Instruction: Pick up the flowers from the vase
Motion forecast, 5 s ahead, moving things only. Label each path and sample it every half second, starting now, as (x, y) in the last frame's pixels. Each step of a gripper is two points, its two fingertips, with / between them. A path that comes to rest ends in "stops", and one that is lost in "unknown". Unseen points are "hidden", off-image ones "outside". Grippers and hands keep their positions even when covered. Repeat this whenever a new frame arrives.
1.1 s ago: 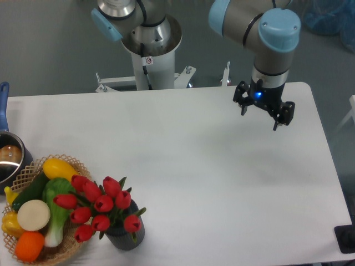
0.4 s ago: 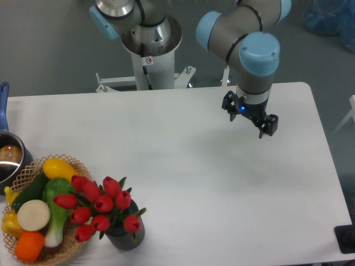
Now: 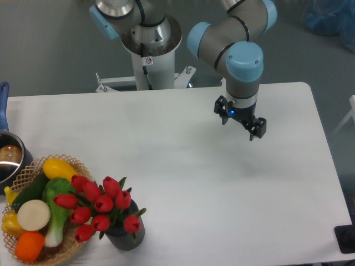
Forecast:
red tulip bouquet: (104, 211) (104, 211) (104, 211) (104, 211) (104, 211) (104, 211) (96, 211) (98, 211) (100, 211) (101, 209) (99, 203)
gripper: (250, 137)/(225, 122) (224, 140)/(199, 125) (178, 157)/(153, 138) (145, 182)/(121, 157) (135, 205)/(110, 177) (130, 216)/(106, 187) (115, 220)/(95, 193) (112, 215)/(101, 199) (117, 214)/(105, 198) (118, 211)/(105, 195) (113, 203)/(100, 187)

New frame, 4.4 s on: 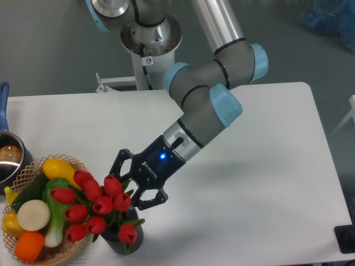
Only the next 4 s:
red tulip bouquet: (101, 211) (99, 205) (98, 199) (97, 192) (101, 185) (115, 197) (143, 232) (192, 253) (190, 254)
gripper: (120, 214)/(107, 198) (114, 205)/(101, 188) (109, 201)/(95, 184) (116, 198)/(101, 180) (120, 189)/(106, 171) (131, 184)/(117, 165) (170, 190)/(154, 176) (212, 171)/(205, 167) (253, 158)/(225, 143)

